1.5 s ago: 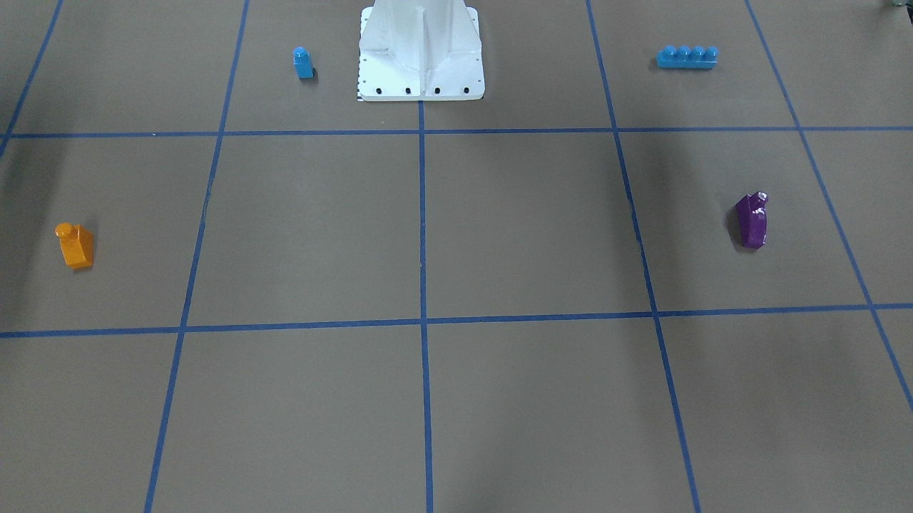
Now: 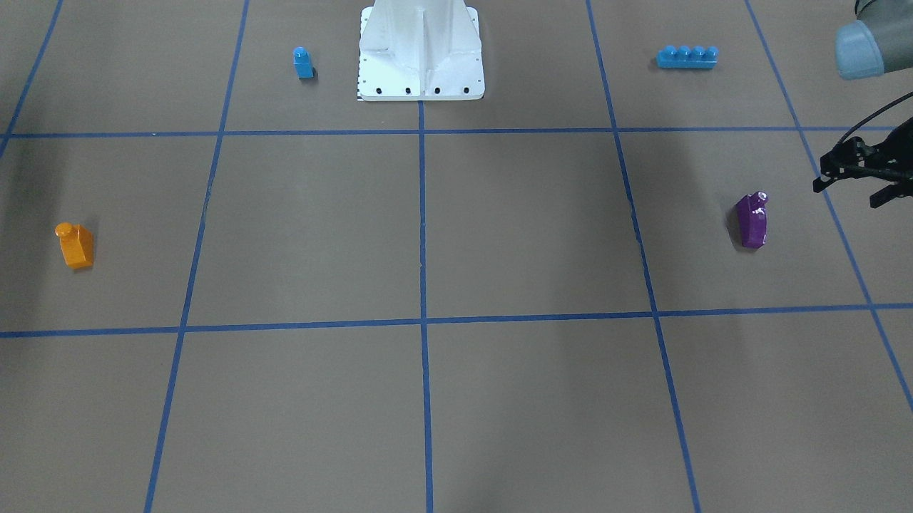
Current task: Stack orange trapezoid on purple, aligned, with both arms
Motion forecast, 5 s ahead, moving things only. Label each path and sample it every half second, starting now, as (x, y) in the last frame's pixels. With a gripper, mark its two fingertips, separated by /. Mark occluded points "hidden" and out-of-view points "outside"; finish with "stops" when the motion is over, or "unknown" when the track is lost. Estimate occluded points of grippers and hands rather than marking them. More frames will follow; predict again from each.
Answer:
purple trapezoid block: (752, 221) (752, 221) (752, 221) (752, 221) (752, 221) (708, 230) (656, 241) (556, 245) (502, 257) (462, 273) (422, 288)
robot's left gripper: (870, 205)/(817, 190) (824, 199)/(775, 192) (786, 207)/(740, 204) (775, 215)/(732, 211) (759, 217)/(741, 216) (738, 207)/(721, 204) (672, 232)/(655, 226) (567, 240)/(550, 231) (468, 256)/(451, 247) (443, 278)/(427, 269) (437, 283)/(421, 274)

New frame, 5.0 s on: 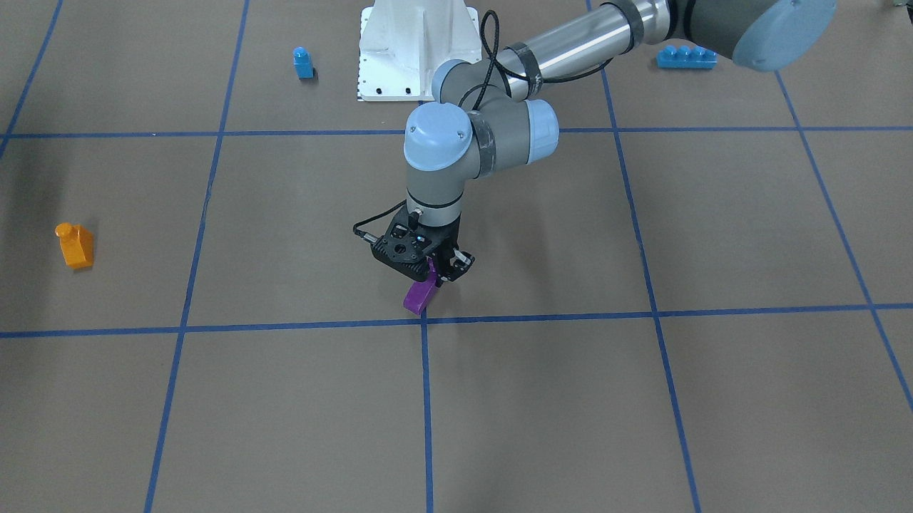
orange trapezoid block: (76, 245) (76, 245) (76, 245) (76, 245) (76, 245) (76, 245) (76, 245) (76, 245) (87, 252) (101, 260) (155, 266)
robot's left gripper: (437, 283)/(421, 274) (433, 286)/(405, 269) (440, 297)/(394, 271) (470, 289)/(414, 263) (480, 282)/(422, 255) (482, 281)/(423, 255) (484, 282)/(425, 256) (484, 282)/(425, 256) (483, 282)/(425, 256) (511, 283)/(451, 258) (628, 299)/(563, 272)
robot's right gripper: outside outside outside outside (32, 216)/outside (75, 234)/(20, 239) (91, 243)/(38, 249) (96, 242)/(45, 248) (83, 242)/(61, 245) (82, 241)/(63, 243) (172, 269)/(152, 266)

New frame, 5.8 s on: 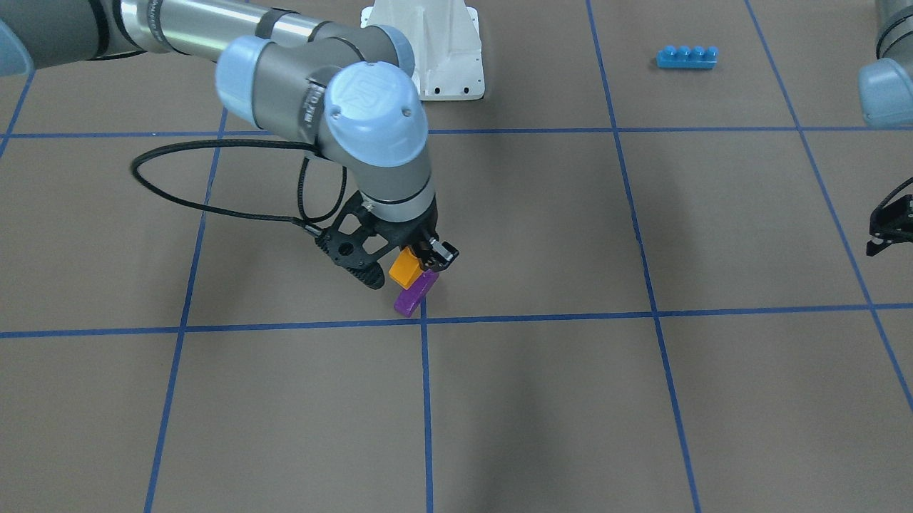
robot's left gripper: outside/(869, 253) outside/(891, 249) stops
robot's right gripper: (423, 265)/(405, 253) (450, 277)/(436, 263) (449, 275)/(435, 261) (434, 274)/(420, 260) stops

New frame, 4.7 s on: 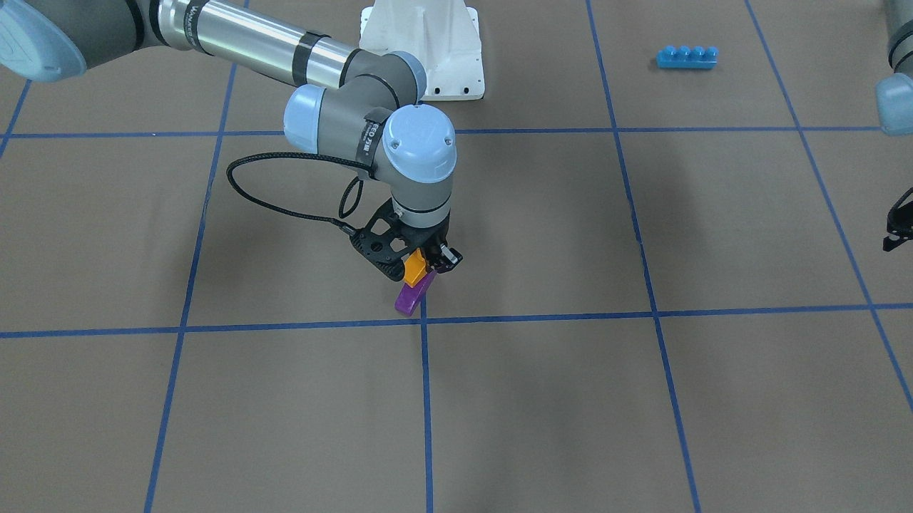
robot's left gripper: outside/(889, 247) outside/(889, 247) outside/(889, 247) outside/(889, 248) outside/(889, 248) outside/(889, 248) outside/(890, 245) outside/(889, 239) outside/(892, 233) outside outside
robot's right gripper: (429, 269)/(414, 257) (428, 270)/(413, 258) (428, 270)/(413, 259) (432, 274)/(417, 263) (437, 276)/(415, 261) (453, 277)/(410, 247) (406, 235)/(352, 210) (197, 247)/(126, 239) outside outside outside

